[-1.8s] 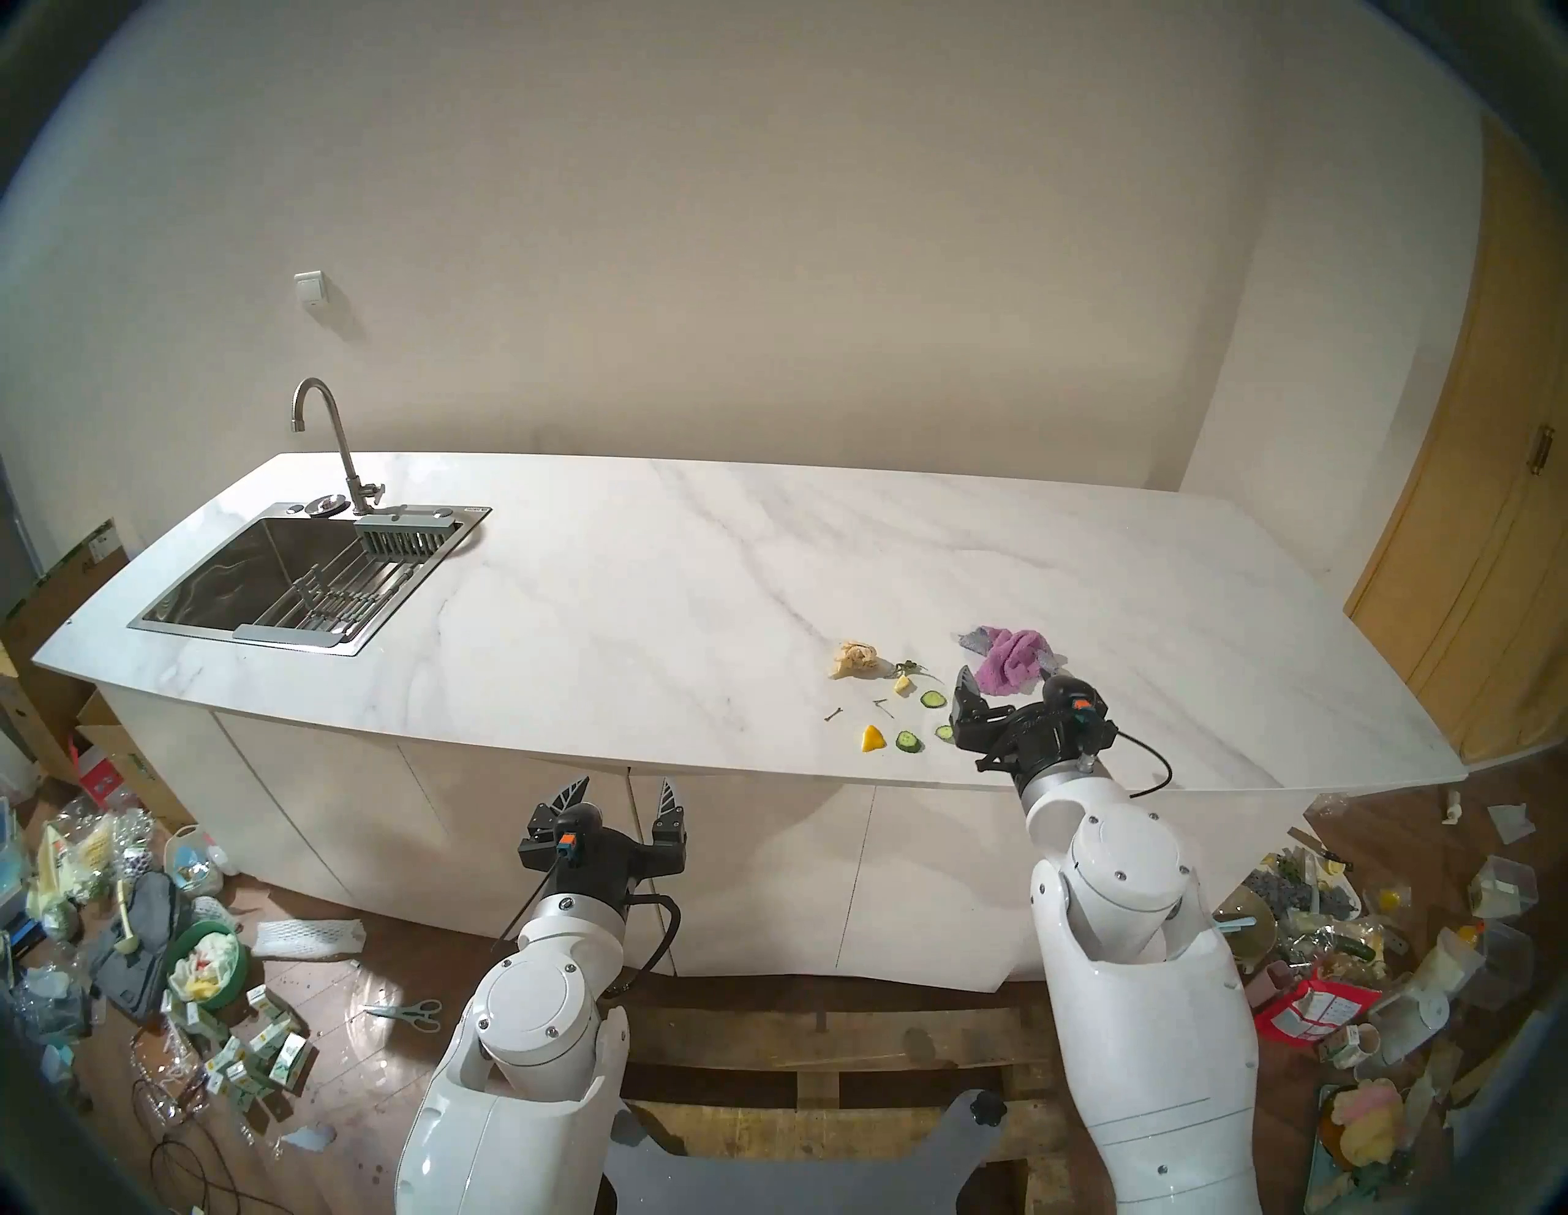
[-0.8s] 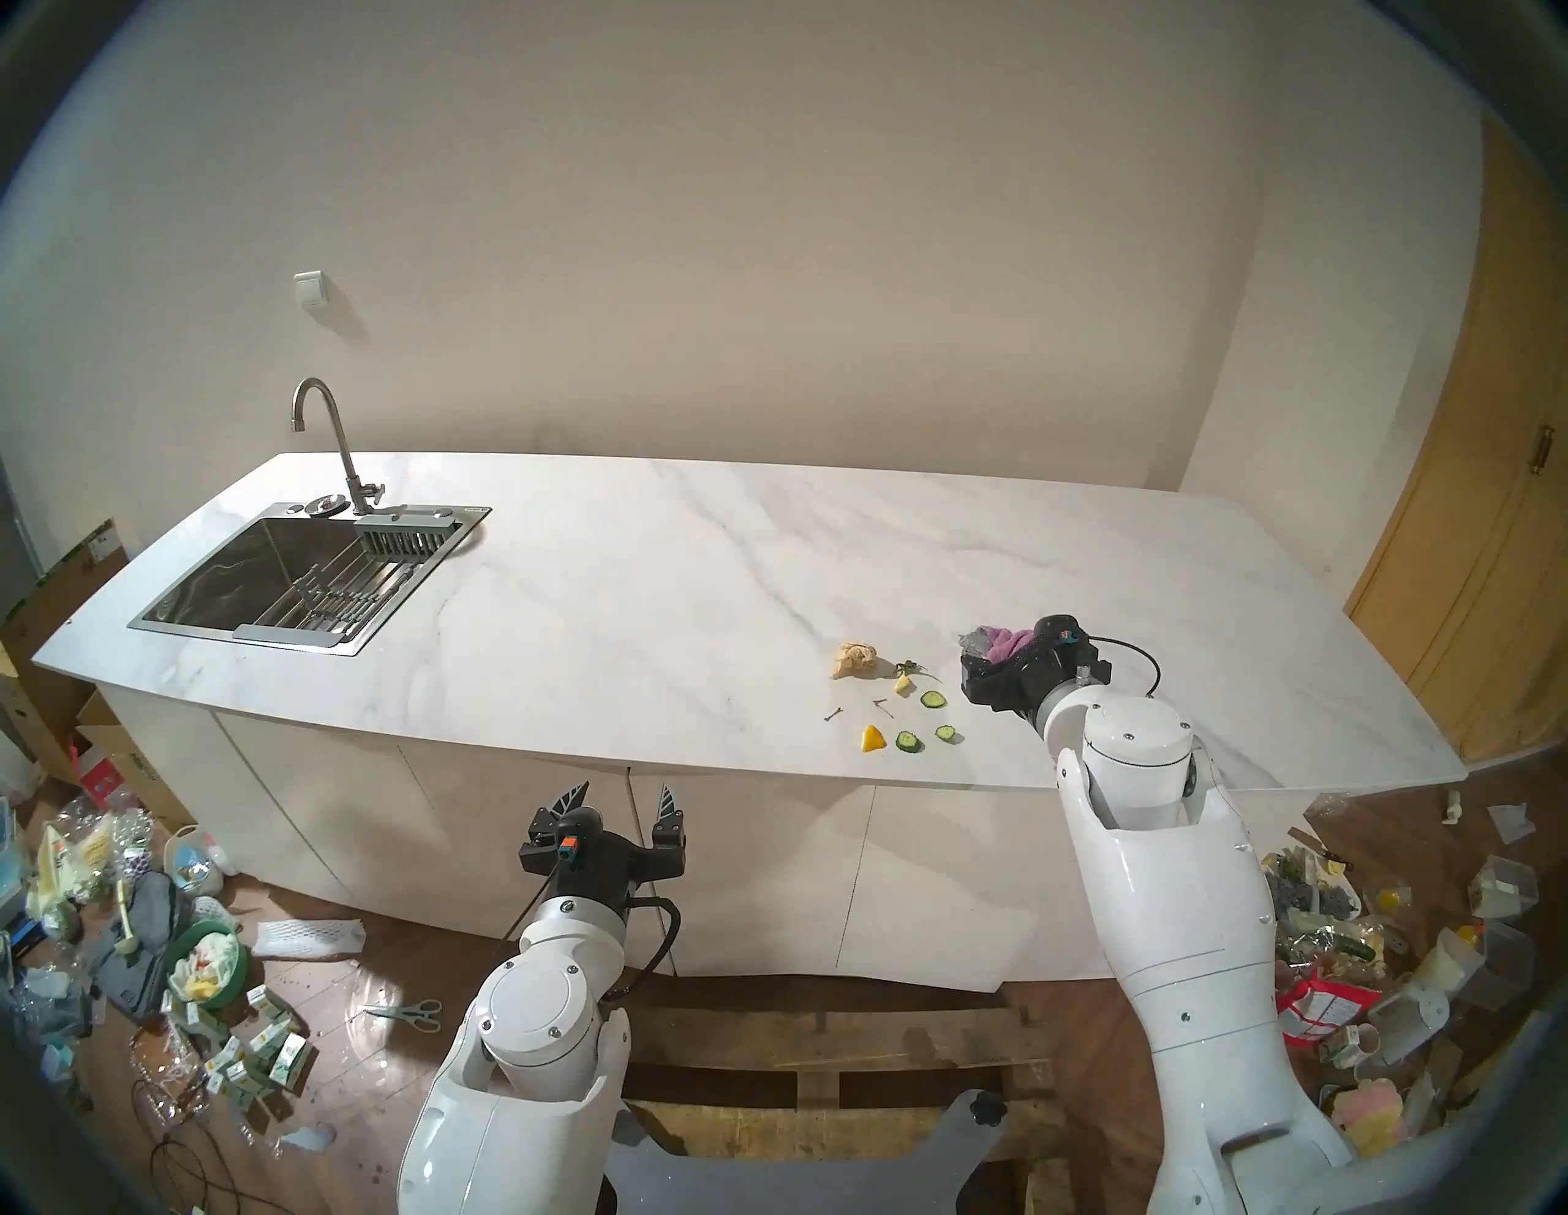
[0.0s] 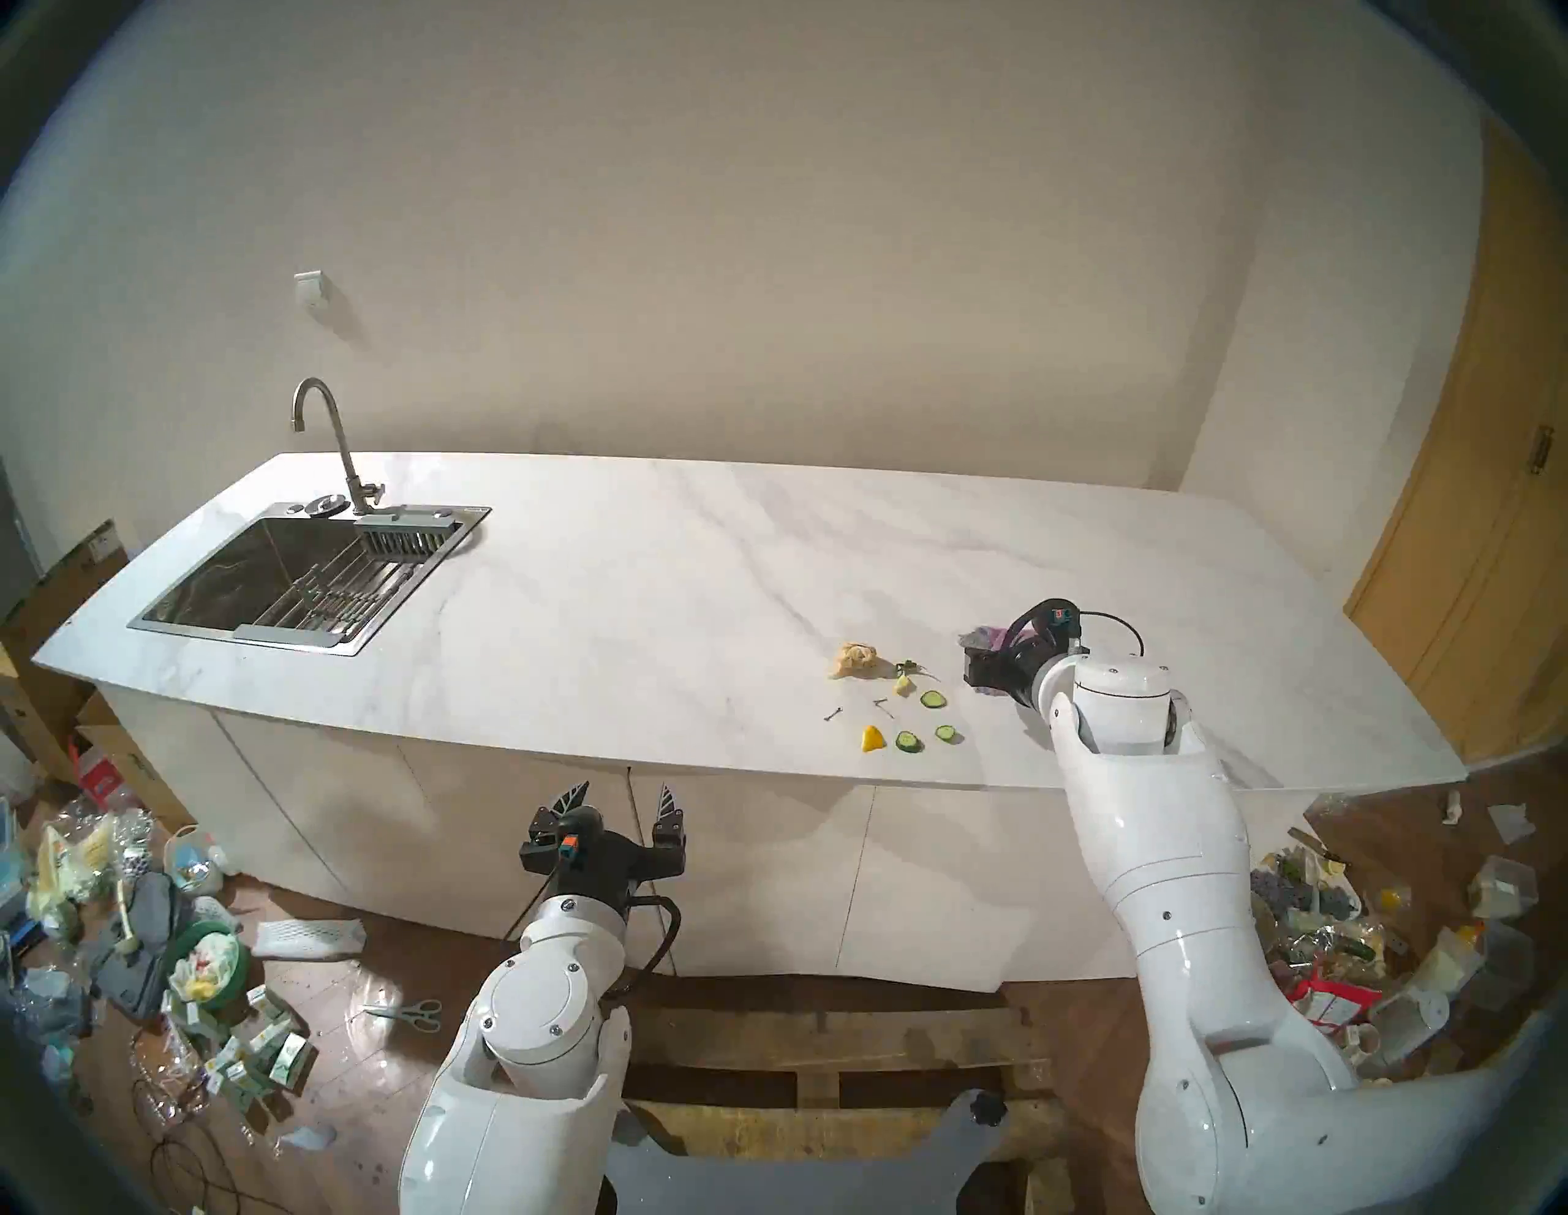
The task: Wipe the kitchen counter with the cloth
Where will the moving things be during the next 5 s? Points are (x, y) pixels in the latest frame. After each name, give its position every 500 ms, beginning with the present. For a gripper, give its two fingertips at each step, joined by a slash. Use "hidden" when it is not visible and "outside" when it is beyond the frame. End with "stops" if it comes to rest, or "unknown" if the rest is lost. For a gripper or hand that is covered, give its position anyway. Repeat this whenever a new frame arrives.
purple and gray cloth: (1012, 659) (1012, 659) (1010, 659) (1009, 653) (1021, 648) (1050, 653) (1066, 658) (1056, 678) (1039, 705) (1041, 721) (1038, 748)
robot's right gripper: (1028, 657)/(969, 659) (1041, 652)/(982, 652) (1056, 666)/(999, 666) (1024, 668)/(1010, 668) (1010, 655)/(1008, 655) (1062, 653)/(1060, 654) (1073, 666)/(1071, 666) (1075, 673)/(1072, 674) (1053, 705)/(1051, 706) (1060, 718)/(1058, 719) (1054, 749)/(1052, 750)

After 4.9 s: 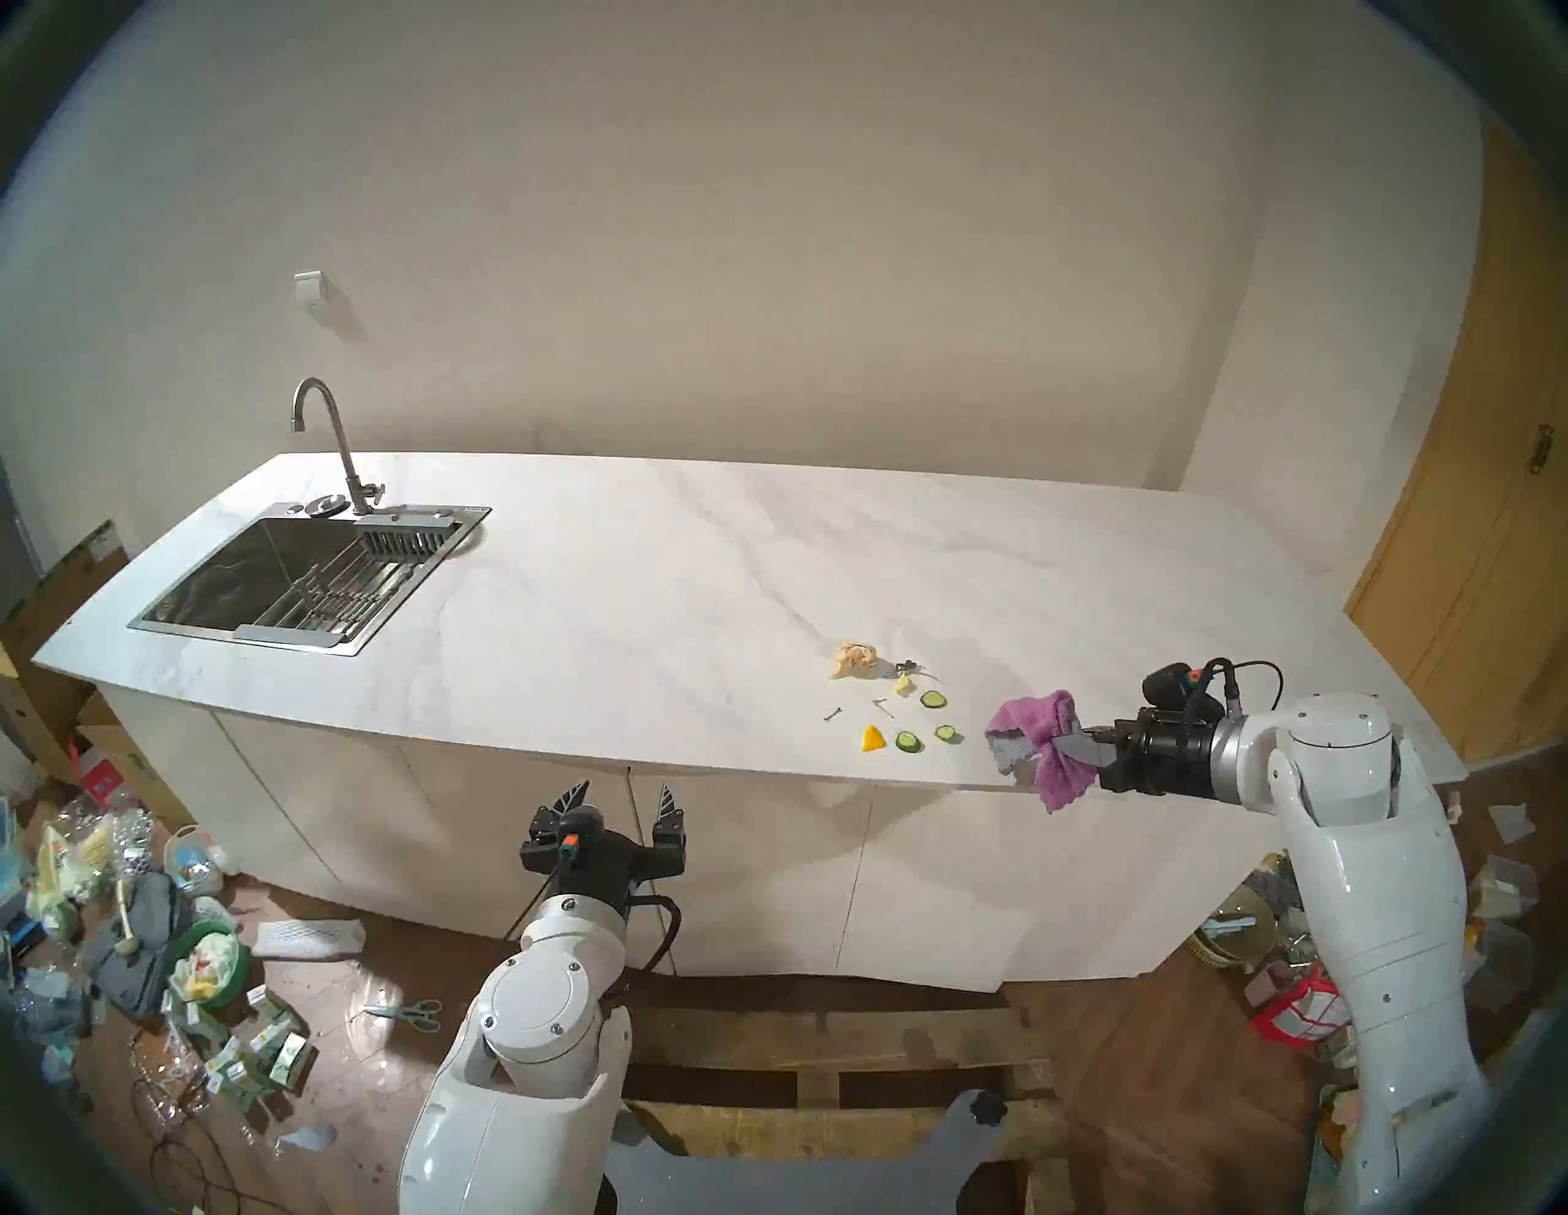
purple and gray cloth: (1041, 745) (1030, 754) (1035, 745) (1005, 756) (984, 749) (978, 747) (976, 757) (946, 753) (909, 745) (865, 728) (795, 719)
orange fruit wedge: (872, 737) (872, 737) (872, 737) (872, 737) (872, 737) (872, 737) (872, 737) (862, 734) (850, 730) (816, 715) (759, 701)
cucumber slice: (909, 740) (909, 740) (909, 740) (909, 740) (909, 740) (909, 740) (909, 740) (893, 739) (872, 737) (835, 725) (770, 714)
robot's right gripper: (1057, 743)/(1055, 744) (1044, 758)/(1042, 760) (1056, 742)/(1054, 744) (1023, 760)/(1020, 761) (1017, 747)/(1015, 748) (991, 746)/(989, 747) (992, 766)/(990, 767) (979, 745)/(977, 747) (921, 762)/(919, 763) (883, 747)/(881, 749) (805, 747)/(803, 748)

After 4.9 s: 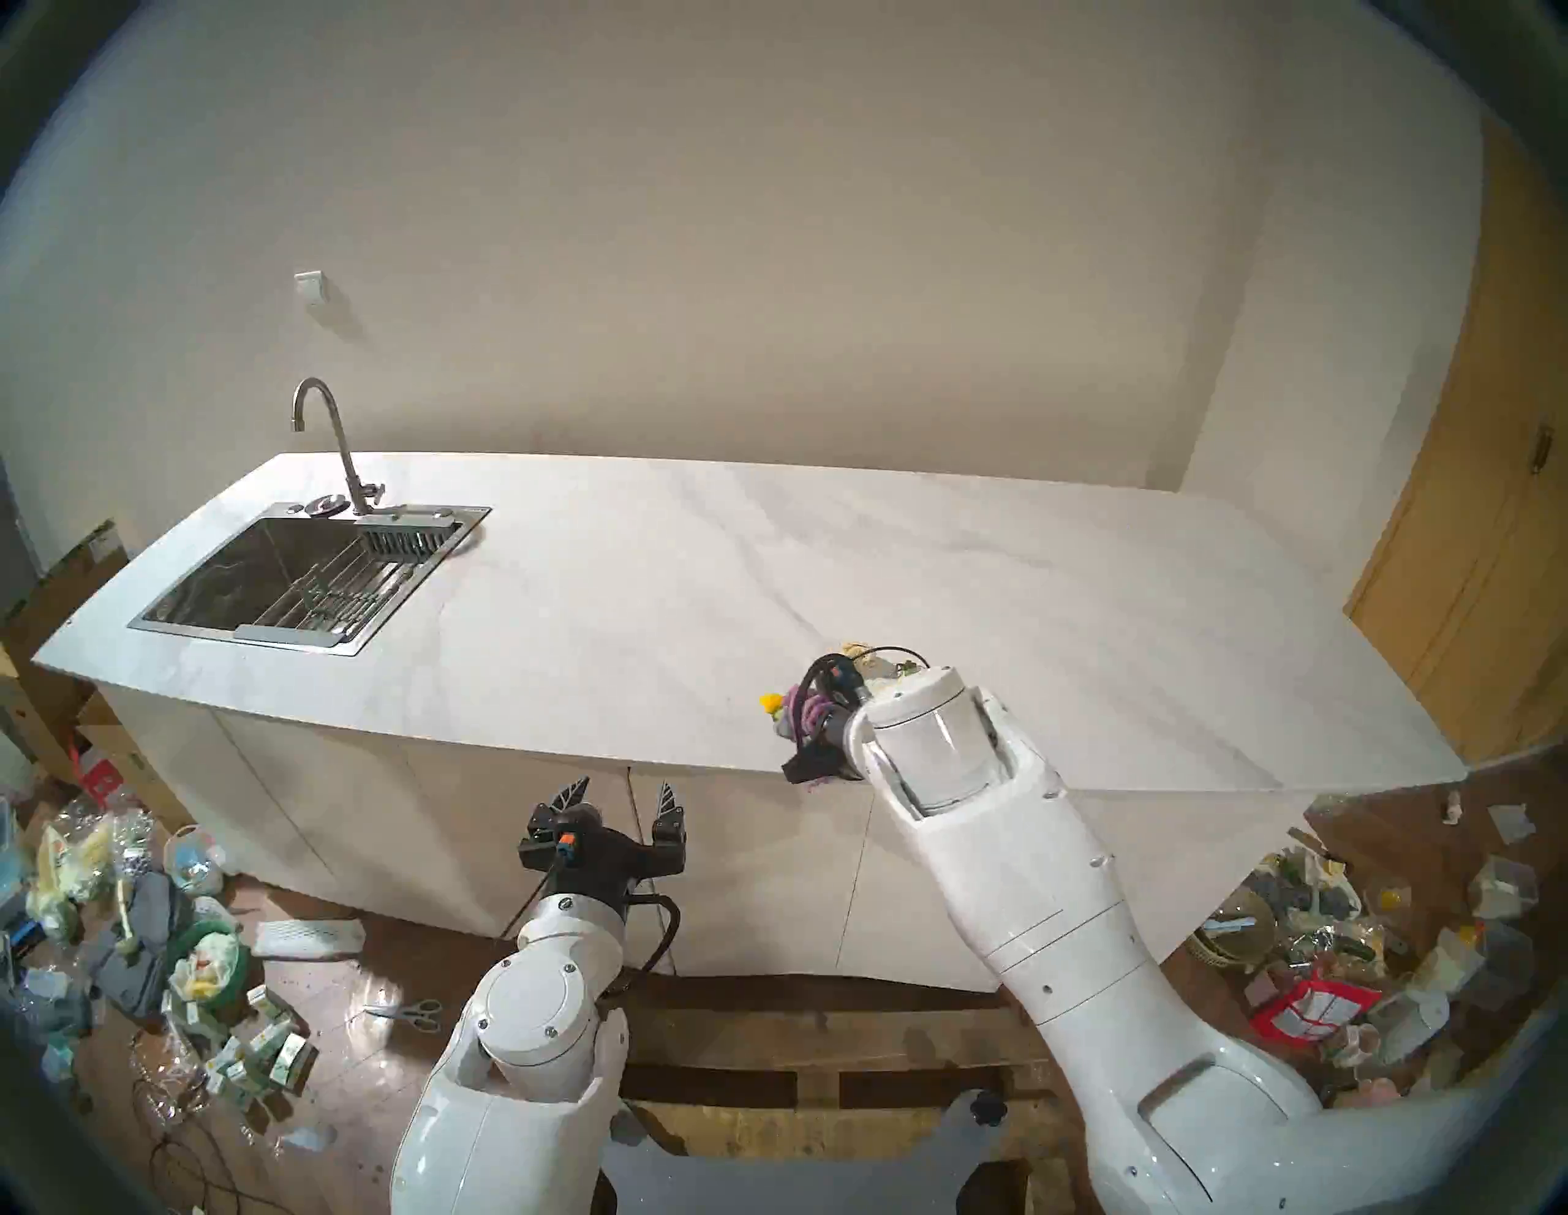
purple and gray cloth: (808, 720) (742, 713) (718, 693) (759, 652) (812, 613) (905, 592) (956, 615) (967, 637) (917, 649) (856, 660) (788, 669)
beige food scrap: (855, 659) (855, 659) (855, 659) (855, 659) (855, 659) (855, 659) (855, 659) (854, 659) (851, 659) (812, 665) (748, 676)
orange fruit wedge: (772, 703) (708, 691) (691, 681) stops
cucumber slice: (784, 715) (713, 710) (696, 698) stops
robot's right gripper: (821, 747)/(819, 748) (747, 737)/(745, 738) (715, 701)/(713, 702) (741, 657)/(739, 659) (805, 611)/(803, 612) (907, 593)/(904, 594) (958, 622)/(956, 623) (978, 635)/(976, 636) (933, 658)/(933, 660) (862, 684)/(861, 686) (793, 697)/(792, 699)

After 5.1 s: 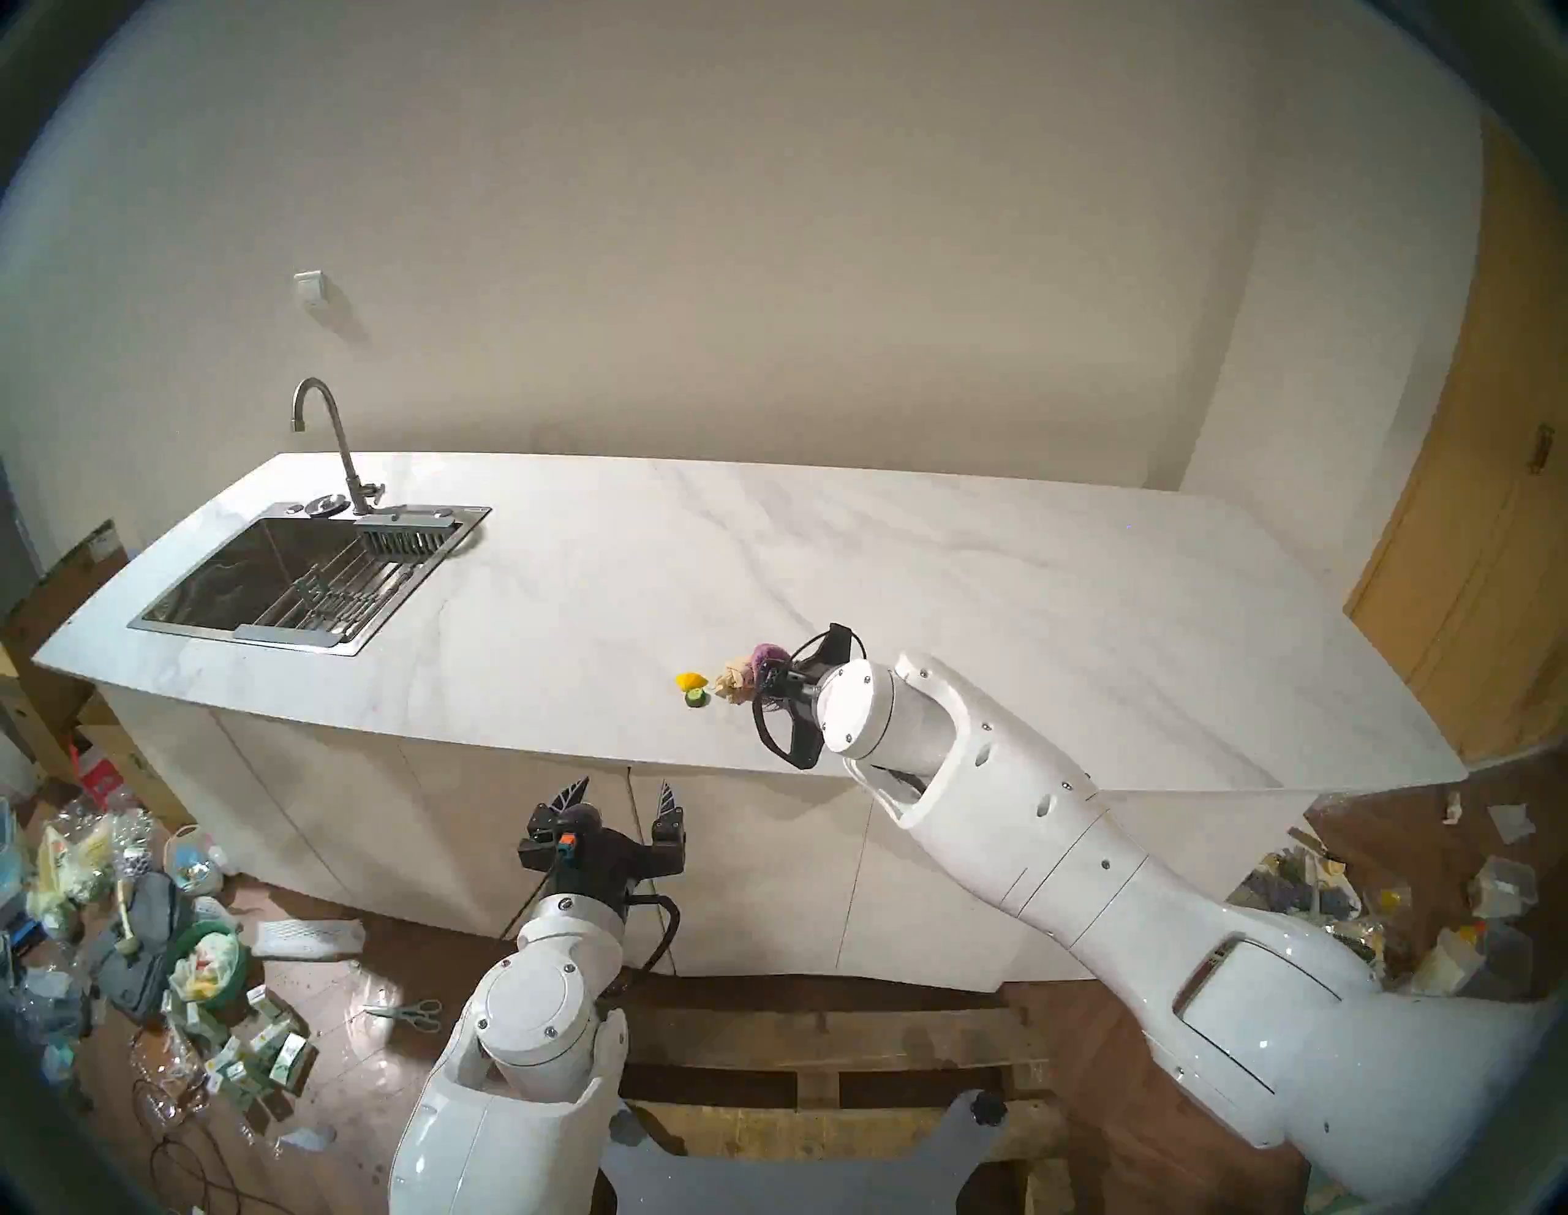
purple and gray cloth: (774, 671) (740, 610) (820, 559) (908, 565) (954, 611) (984, 673) (960, 694) (919, 698) (859, 692) (806, 672) (787, 625)
small cucumber piece: hidden hidden (850, 708) (850, 708) (850, 708) (850, 708) (850, 708) (850, 708) (850, 708) hidden (804, 715)
small yellow peel piece: hidden hidden (831, 705) (831, 705) (831, 705) (831, 705) (831, 705) (831, 705) (814, 707) (780, 710) (757, 708)
robot's right gripper: (787, 693)/(787, 695) (749, 628)/(748, 631) (819, 573)/(818, 575) (931, 575)/(930, 578) (977, 619)/(976, 622) (1010, 689)/(1009, 692) (983, 707)/(983, 710) (939, 716)/(939, 719) (861, 708)/(860, 711) (799, 706)/(799, 709) (797, 645)/(797, 648)

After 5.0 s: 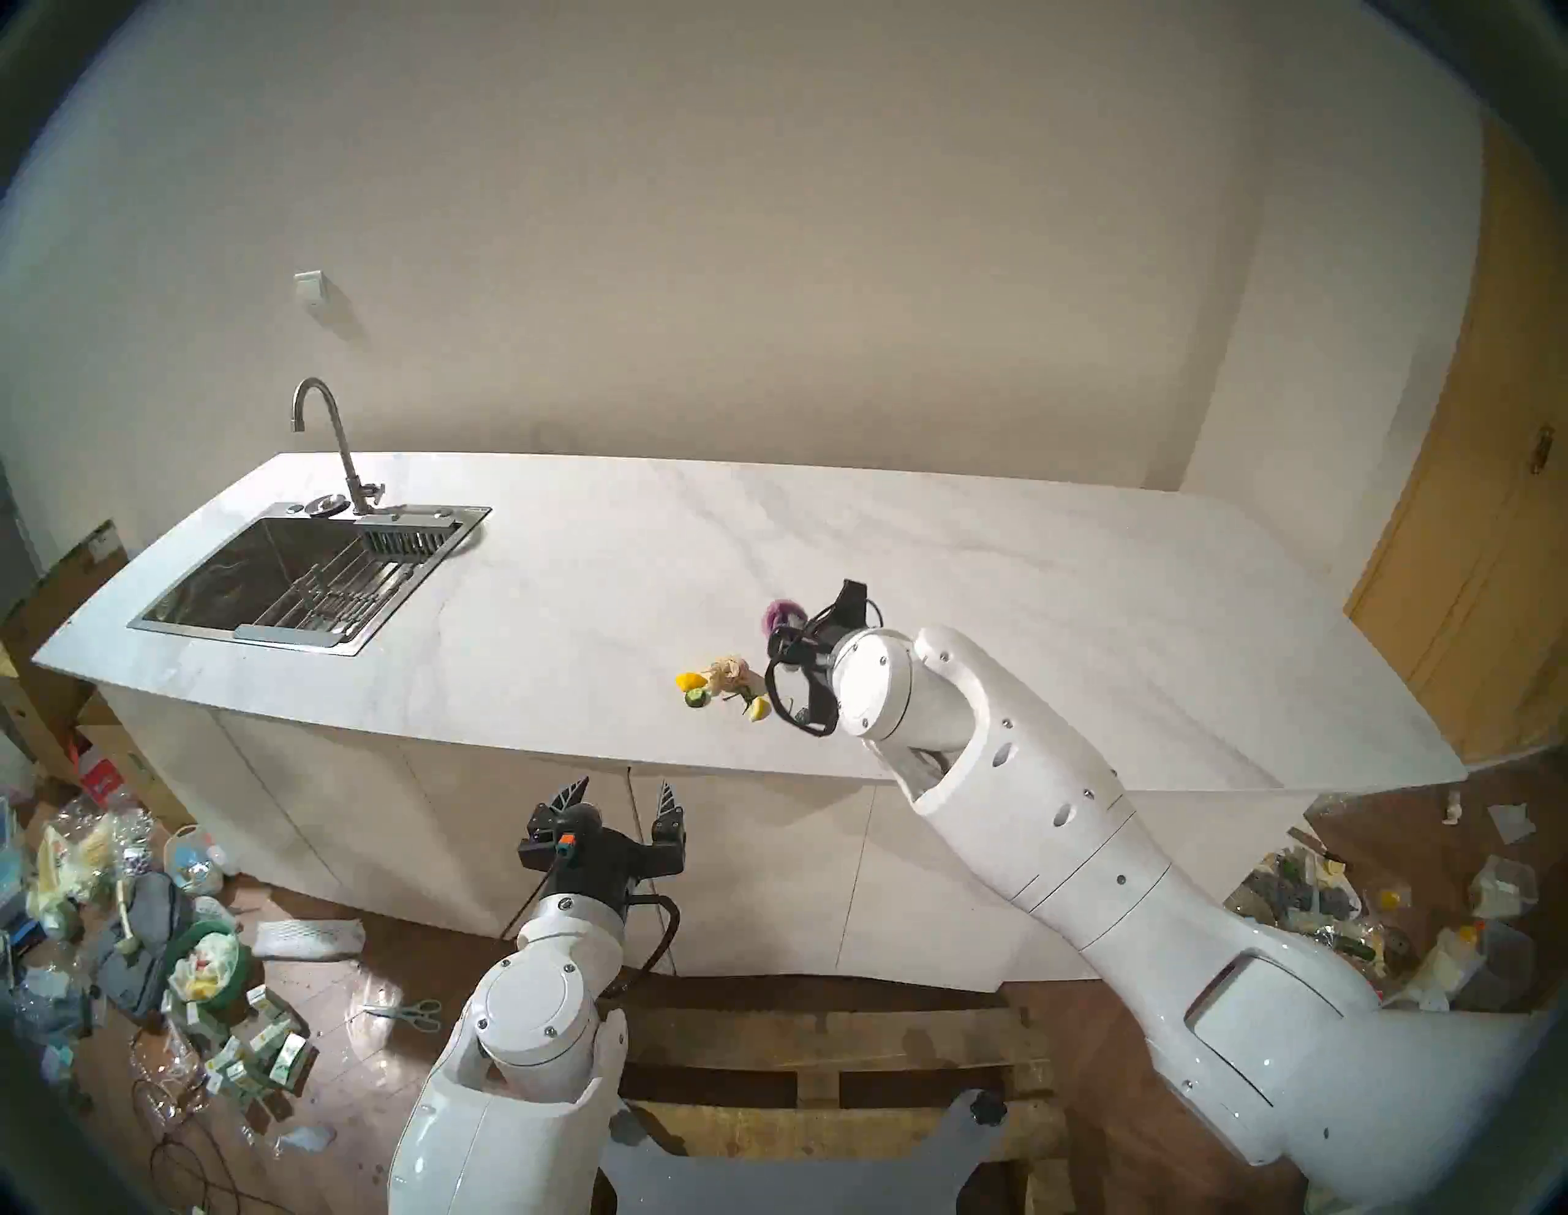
purple and gray cloth: (787, 625) (899, 603) (953, 671) (919, 669) (860, 679) (801, 681) (783, 656) (821, 632) (841, 668) (830, 702) (818, 715)
cucumber slice: hidden (885, 686) (885, 686) (885, 686) (844, 694) (790, 703) (767, 703) stops
robot's right gripper: (797, 645)/(797, 648) (911, 615)/(910, 618) (970, 689)/(970, 691) (929, 688)/(929, 691) (880, 698)/(880, 700) (800, 708)/(800, 711) (790, 668)/(790, 671) (846, 642)/(845, 644) (867, 676)/(867, 679) (862, 710)/(862, 713) (855, 709)/(855, 712)

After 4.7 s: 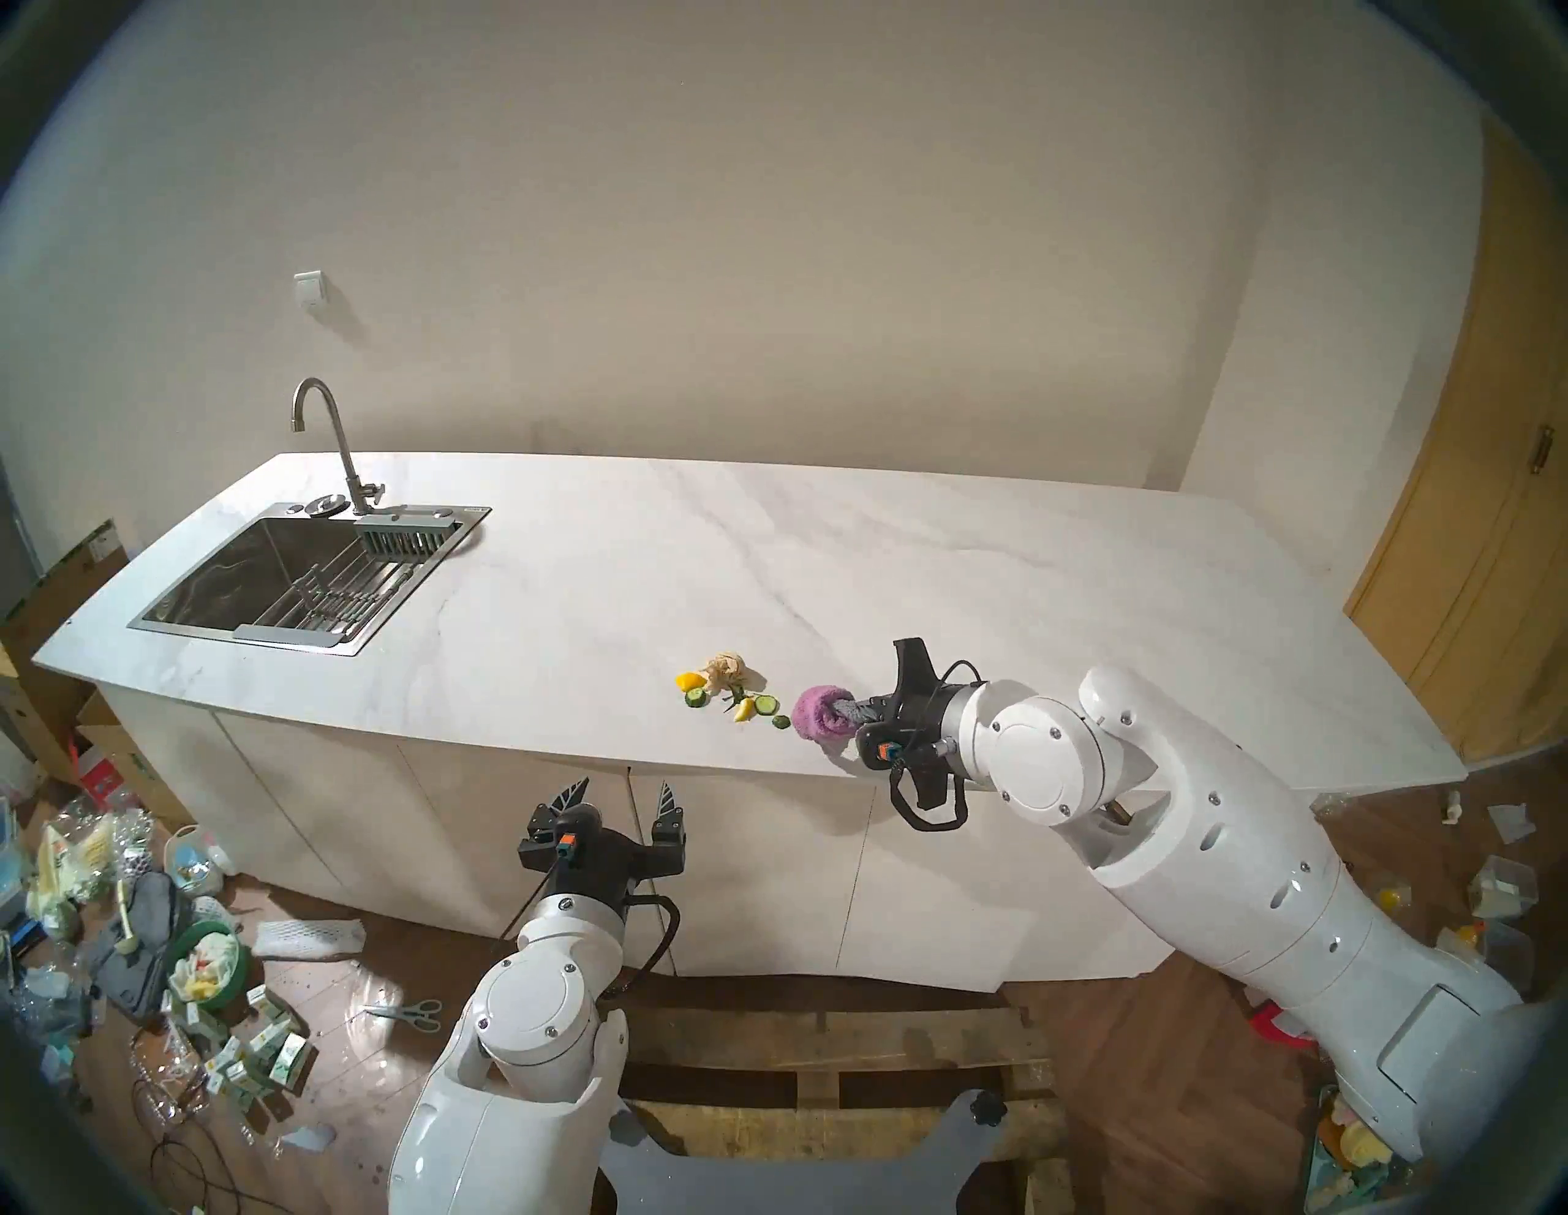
purple and gray cloth: (826, 715) (813, 715) (797, 712) (774, 705) (760, 693) (749, 679) (737, 666) (757, 686) (777, 706) (796, 725) (758, 706)
cucumber slice: (767, 703) (767, 703) (767, 703) hidden hidden hidden hidden hidden hidden (757, 696) (735, 688)
robot's right gripper: (855, 720)/(856, 723) (847, 715)/(847, 718) (829, 720)/(829, 723) (802, 708)/(802, 711) (778, 706)/(778, 708) (746, 682)/(746, 684) (755, 672)/(755, 675) (833, 675)/(833, 677) (853, 727)/(854, 730) (819, 732)/(820, 734) (778, 714)/(779, 716)

